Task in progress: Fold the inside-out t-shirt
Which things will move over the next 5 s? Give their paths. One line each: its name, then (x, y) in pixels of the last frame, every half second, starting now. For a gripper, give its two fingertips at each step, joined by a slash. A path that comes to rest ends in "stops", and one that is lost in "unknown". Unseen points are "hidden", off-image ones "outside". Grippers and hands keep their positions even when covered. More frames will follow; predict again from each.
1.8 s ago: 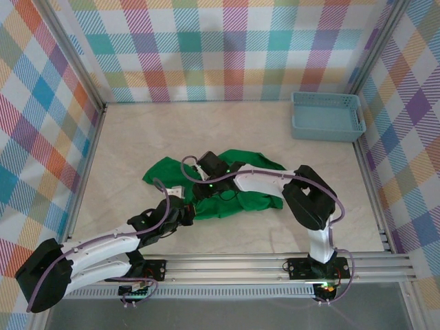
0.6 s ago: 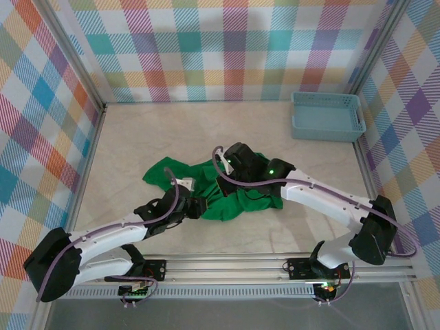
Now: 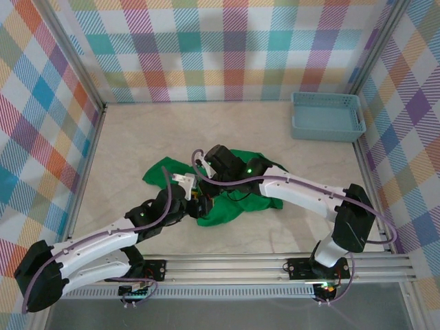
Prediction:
robot's left gripper: (200, 194)/(212, 198) (204, 194)/(204, 194) (207, 197)/(207, 197) (208, 197)/(208, 197) (208, 196)/(209, 197) (208, 206)/(220, 211) (209, 200)/(209, 200) (212, 197)/(213, 197) (213, 196)/(213, 196) (214, 198)/(214, 198) (216, 200)/(216, 200)
robot's right gripper: (202, 188)/(202, 188) (213, 189)/(225, 185) (209, 191)/(219, 191) (222, 193)/(222, 193) (232, 196)/(233, 196) (231, 197)/(231, 197) (233, 202)/(233, 202) (241, 196)/(241, 195) (237, 198)/(242, 194) (223, 205)/(229, 200) (216, 207)/(219, 204)

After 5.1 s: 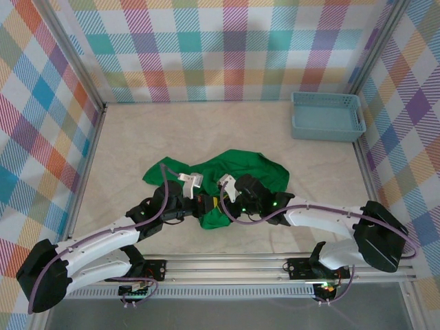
robot's left gripper: (216, 200)/(216, 200) (209, 195)/(212, 195) (216, 209)/(228, 215) (220, 208)/(220, 208) (219, 208)/(219, 208) (218, 207)/(218, 208) (217, 200)/(217, 200) (219, 198)/(220, 198) (219, 201)/(219, 201) stops
robot's right gripper: (218, 204)/(219, 203) (231, 196)/(231, 196) (239, 203)/(239, 203) (234, 206)/(239, 203) (231, 210)/(237, 205) (235, 209)/(238, 206) (240, 201)/(241, 201) (242, 195)/(242, 194) (254, 188)/(255, 188) (249, 205)/(261, 199) (238, 213)/(247, 207)

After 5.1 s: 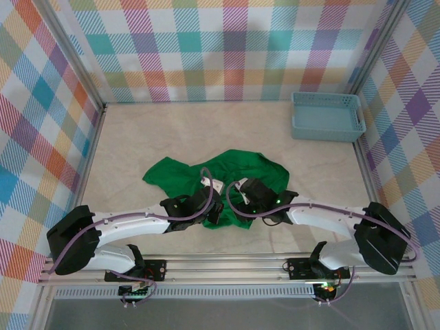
green t-shirt: (222, 186) (223, 186) (225, 185) (226, 184) (228, 184) (233, 181) (215, 168) (216, 154) (239, 123) (213, 101) (167, 105)
robot's left gripper: (218, 203)/(218, 203) (218, 203)/(218, 203) (201, 190)/(213, 192) (152, 194)/(169, 187) (163, 197)/(171, 194) (157, 167)/(157, 167) (120, 98)/(120, 98) (151, 127)/(151, 127) (154, 56)/(154, 56) (153, 44)/(153, 44) (108, 49)/(108, 49)
robot's right gripper: (237, 210)/(247, 205) (241, 209)/(244, 207) (264, 199)/(265, 198) (297, 195)/(298, 195) (299, 192)/(300, 192) (305, 173)/(306, 173) (313, 128)/(314, 128) (305, 144)/(306, 144) (350, 90)/(351, 90) (337, 73)/(338, 73) (253, 53)/(253, 53)

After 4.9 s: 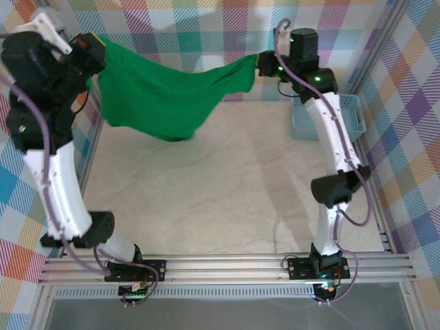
green t-shirt: (163, 94) (184, 146) (205, 159) (210, 160) (211, 160) (214, 160) (215, 159) (215, 159) (222, 150) (228, 146) (229, 148)
robot's left gripper: (97, 38)/(97, 38) (227, 159)/(227, 159) (252, 183)/(267, 186) (142, 176)/(159, 166) (140, 197)/(153, 186) (140, 201)/(152, 191) (149, 204)/(154, 199) (151, 203)/(151, 203) (147, 174)/(147, 174) (159, 142)/(159, 142) (163, 148)/(170, 142)
robot's right gripper: (261, 58)/(262, 58) (241, 75)/(247, 75) (267, 102)/(283, 103) (255, 184)/(271, 185) (264, 184)/(277, 190) (277, 173)/(290, 179) (278, 202)/(289, 207) (270, 208)/(278, 211) (294, 177)/(295, 178) (299, 151)/(299, 151) (299, 148)/(299, 149)

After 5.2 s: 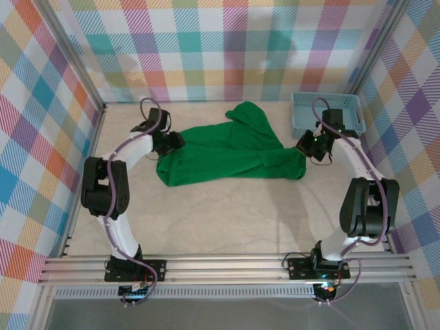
green t-shirt: (230, 148) (230, 148) (230, 148) (228, 148) (228, 148) (229, 140) (232, 129) (241, 133) (250, 143) (244, 142) (235, 119)
robot's left gripper: (172, 149)/(180, 144) (173, 146)/(179, 144) (175, 144)/(175, 144) (167, 137)/(167, 137) (168, 137)/(168, 137) (168, 139)/(169, 139) (150, 127)/(150, 126) (127, 104)/(127, 104) (132, 88)/(132, 88) (141, 89)/(141, 89) (126, 68)/(126, 68)
robot's right gripper: (299, 148)/(299, 148) (299, 148)/(299, 148) (299, 149)/(300, 150) (295, 148)/(301, 152) (286, 145)/(295, 149) (294, 149)/(295, 149) (325, 116)/(326, 116) (367, 80)/(368, 80) (373, 57)/(373, 58) (343, 49)/(343, 50) (346, 33)/(347, 33)

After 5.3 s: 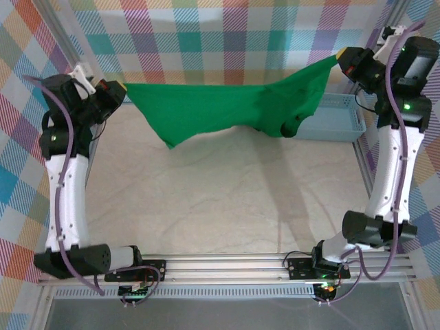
green t-shirt: (230, 107) (233, 129) (235, 113) (227, 90) (231, 131) (236, 156) (236, 161) (236, 166) (236, 167) (237, 179) (238, 183)
robot's left gripper: (122, 86)/(122, 86) (115, 88)/(115, 88) (127, 62)/(127, 62) (128, 50)/(128, 50) (173, 151)/(173, 150) (164, 200)/(164, 200) (151, 207)/(154, 205) (155, 179)/(167, 170) (181, 185)/(192, 178) (180, 195)/(192, 188) (168, 142)/(182, 134)
robot's right gripper: (340, 53)/(340, 53) (355, 45)/(356, 45) (335, 28)/(335, 28) (328, 24)/(328, 25) (309, 143)/(309, 143) (310, 197)/(311, 198) (314, 199)/(318, 204) (298, 169)/(313, 180) (262, 163)/(277, 169) (273, 188)/(288, 197) (268, 156)/(284, 163)

